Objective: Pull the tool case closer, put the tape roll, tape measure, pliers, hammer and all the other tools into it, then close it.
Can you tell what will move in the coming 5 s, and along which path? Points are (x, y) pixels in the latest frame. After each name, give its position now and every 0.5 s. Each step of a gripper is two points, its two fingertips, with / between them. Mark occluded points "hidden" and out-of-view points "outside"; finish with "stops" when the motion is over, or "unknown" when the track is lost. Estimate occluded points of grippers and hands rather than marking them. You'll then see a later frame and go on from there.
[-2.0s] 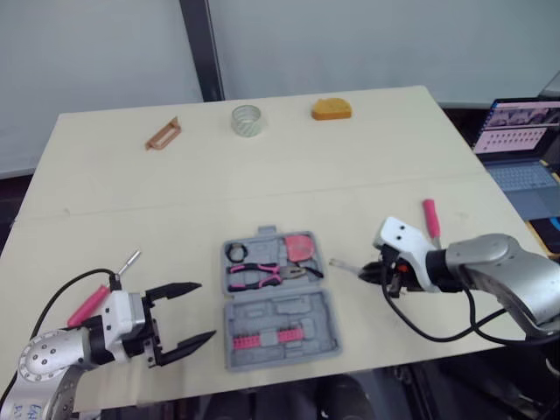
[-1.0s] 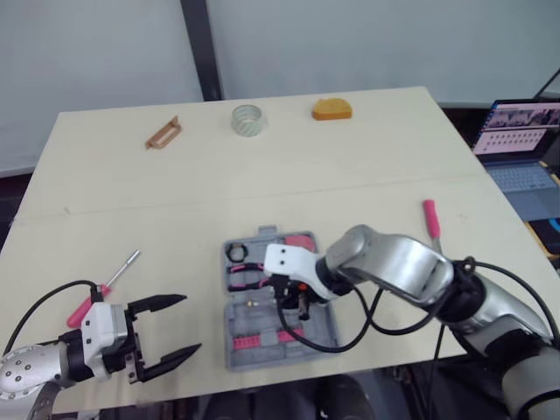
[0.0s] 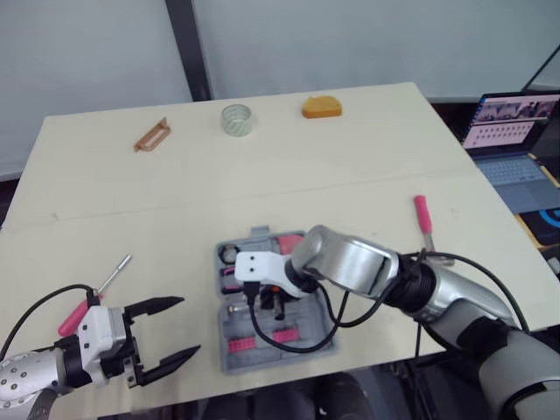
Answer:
clear voltage tester pen: (262, 305) (261, 305) (261, 306) (259, 298) stops
grey tool case: (274, 300) (274, 300) (274, 300) (270, 290) stops
left gripper: (185, 299)/(201, 346) (181, 303)/(198, 349) (182, 304)/(199, 351) (182, 303)/(199, 350) (183, 301)/(199, 348) (187, 298)/(204, 344) (189, 294)/(207, 340) (191, 291)/(209, 337) (194, 288)/(212, 333) (187, 289)/(207, 333) (187, 291)/(206, 336)
right gripper: (262, 302)/(262, 308) (259, 302)/(259, 308) (259, 303)/(259, 309) (254, 287)/(255, 324) (258, 278)/(260, 320) (262, 293)/(261, 306) (261, 295)/(260, 301) (258, 294)/(258, 298) (254, 283)/(254, 287) (257, 287)/(257, 291) (255, 288)/(255, 292)

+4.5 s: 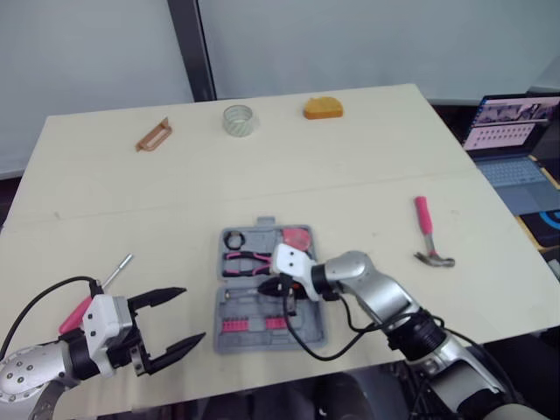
pink-handled hammer: (428, 233) (428, 233) (428, 233) (427, 236) (426, 238) (427, 240) (430, 240) (431, 240) (432, 240) stops
pink-handled screwdriver: (95, 295) (95, 295) (95, 295) (98, 295) (99, 296) (100, 297) (102, 294) (102, 294) (104, 293) stops
left gripper: (187, 289)/(207, 333) (187, 291)/(206, 336) (185, 291)/(203, 336) (184, 292)/(203, 337) (184, 293)/(202, 337) (185, 292)/(204, 335) (188, 290)/(207, 332) (168, 303)/(189, 342) (161, 314)/(182, 355) (205, 291)/(220, 339) (229, 273)/(243, 323)
right gripper: (257, 287)/(257, 291) (255, 288)/(255, 292) (256, 288)/(256, 292) (258, 289)/(258, 294) (258, 291)/(258, 296) (268, 288)/(268, 292) (289, 277)/(289, 281) (351, 299)/(342, 327) (373, 304)/(362, 342) (383, 301)/(367, 335) (426, 254)/(425, 265)

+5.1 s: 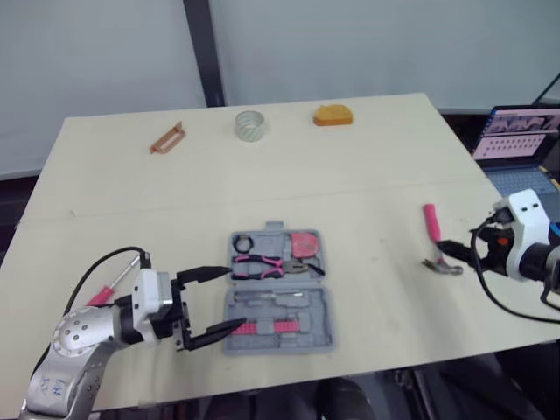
pink-handled hammer: (436, 241) (437, 239) (436, 238) (438, 239) (438, 239) (401, 251) (344, 270) (285, 296) (272, 311) stops
left gripper: (233, 270)/(247, 319) (235, 275)/(251, 323) (234, 278)/(251, 326) (231, 283)/(247, 331) (229, 282)/(245, 328) (215, 284)/(231, 329) (196, 294)/(212, 340) (189, 297)/(205, 342) (185, 300)/(200, 346) stops
right gripper: (437, 242)/(439, 249) (435, 240)/(437, 250) (431, 250)/(431, 266) (439, 252)/(437, 264) (439, 253)/(440, 263) (412, 262)/(413, 270) (369, 274)/(367, 281) (313, 292)/(313, 299) (299, 305)/(299, 312) stops

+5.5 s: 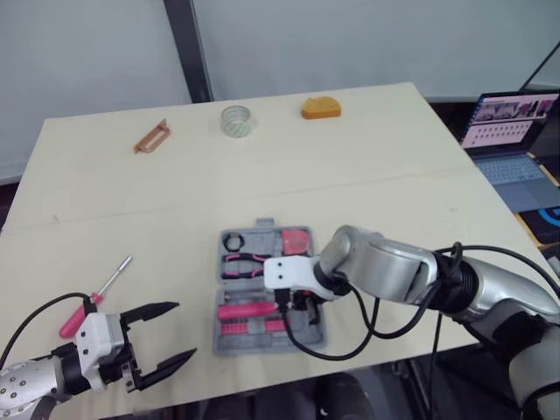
left gripper: (180, 304)/(197, 348) (179, 303)/(197, 347) (179, 302)/(197, 346) (181, 301)/(199, 345) (181, 299)/(199, 344) (185, 293)/(203, 336) (190, 288)/(207, 331) stops
right gripper: (293, 304)/(293, 311) (292, 303)/(292, 311) (291, 304)/(291, 312) (288, 298)/(289, 318) (275, 280)/(279, 317) (261, 291)/(261, 305) (259, 296)/(259, 301) (260, 299)/(260, 303) (261, 303)/(261, 307) stops

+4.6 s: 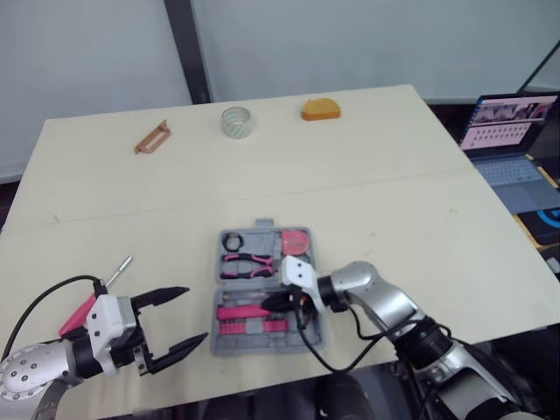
clear voltage tester pen: (257, 296) (258, 297) (259, 298) (259, 300) (259, 302) (259, 303) (259, 300) (258, 298) (261, 296) (266, 294) (272, 292)
grey tool case: (266, 289) (266, 290) (267, 291) (267, 294) (267, 296) (267, 297) (268, 294) (267, 291) (270, 290) (275, 289) (282, 288)
pink-handled hammer: (264, 310) (265, 311) (266, 312) (266, 314) (266, 316) (266, 317) (266, 314) (266, 312) (270, 311) (274, 309) (281, 308)
pink-handled screwdriver: (95, 297) (96, 298) (97, 298) (98, 300) (99, 302) (100, 304) (98, 302) (97, 299) (100, 295) (107, 288) (117, 280)
left gripper: (190, 289)/(208, 333) (190, 289)/(208, 333) (190, 290)/(208, 334) (189, 289)/(207, 333) (188, 289)/(207, 333) (189, 293)/(206, 338) (196, 291)/(213, 335) (179, 300)/(198, 341) (156, 310)/(179, 349) (144, 301)/(172, 330) (132, 289)/(166, 306)
right gripper: (260, 304)/(261, 308) (261, 304)/(262, 309) (262, 305)/(263, 310) (262, 307)/(263, 311) (262, 309)/(263, 313) (262, 312)/(263, 316) (270, 307)/(271, 312) (324, 303)/(323, 325) (377, 312)/(372, 352) (375, 296)/(366, 336) (369, 280)/(358, 322)

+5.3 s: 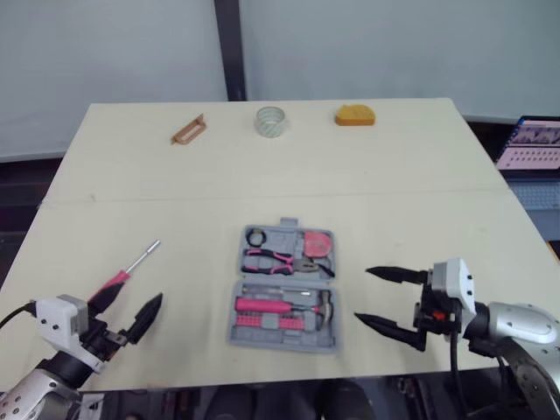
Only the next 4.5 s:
pink-handled screwdriver: (123, 275) (123, 275) (121, 276) (118, 277) (117, 278) (116, 278) (116, 278) (117, 280) (136, 275) (166, 263)
left gripper: (124, 282)/(163, 292) (86, 300)/(131, 300) (69, 281)/(117, 284) (68, 264)/(113, 271) (86, 264)/(124, 275) (102, 265)/(133, 279) (108, 273)/(136, 286) (113, 279)/(131, 287) (133, 272)/(144, 279) (163, 260)/(173, 269)
right gripper: (365, 270)/(353, 313) (350, 262)/(339, 306) (348, 260)/(338, 304) (352, 260)/(342, 304) (358, 260)/(346, 303) (363, 260)/(349, 303) (366, 261)/(352, 303) (367, 263)/(353, 305) (366, 262)/(352, 304) (366, 258)/(352, 300)

